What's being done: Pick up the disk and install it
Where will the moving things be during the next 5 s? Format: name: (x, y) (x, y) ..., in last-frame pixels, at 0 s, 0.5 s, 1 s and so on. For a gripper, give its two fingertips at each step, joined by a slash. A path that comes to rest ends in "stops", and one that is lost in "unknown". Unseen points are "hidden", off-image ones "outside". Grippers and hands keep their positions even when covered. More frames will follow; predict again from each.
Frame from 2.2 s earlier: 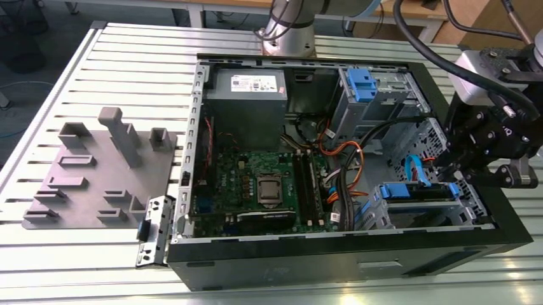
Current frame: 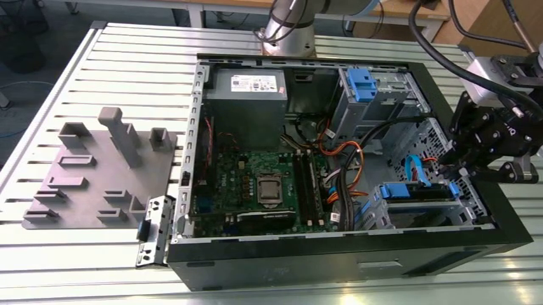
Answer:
black robot gripper: (438, 164)/(442, 174) (438, 164)/(442, 173) (438, 165)/(441, 173) (438, 165)/(441, 172) (439, 166)/(440, 172) (440, 166)/(441, 172) (439, 165)/(441, 171) (435, 165)/(436, 171) (429, 165)/(431, 170) stops

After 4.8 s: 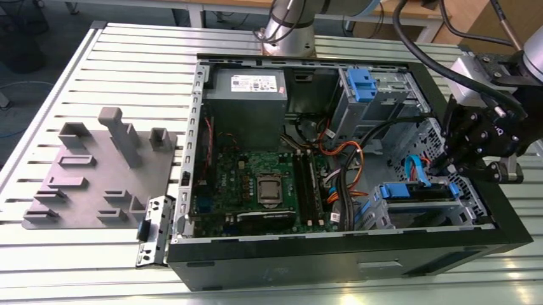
black power connector with orange wires: (428, 165) (429, 167) (430, 168) (430, 169) (432, 171) (433, 172) (434, 174) stops
black robot gripper: (429, 166)/(431, 172) (430, 168)/(432, 174) (431, 169)/(433, 175) (431, 170)/(433, 176) (433, 172)/(434, 178) (435, 175)/(436, 180) (436, 177)/(437, 183) stops

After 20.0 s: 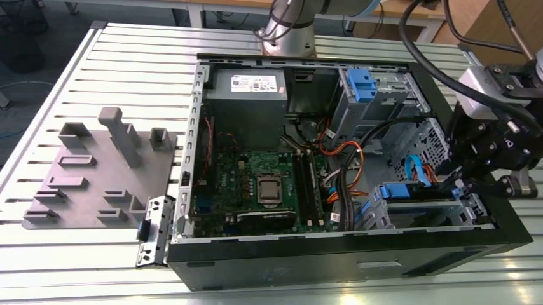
black robot gripper: (436, 171)/(442, 186) (437, 169)/(443, 183) (439, 167)/(445, 182) (441, 166)/(447, 180) (442, 165)/(449, 179) (444, 163)/(451, 178) (445, 162)/(452, 177) (445, 162)/(452, 176) (445, 162)/(452, 176) (442, 162)/(449, 176) (440, 162)/(447, 176)

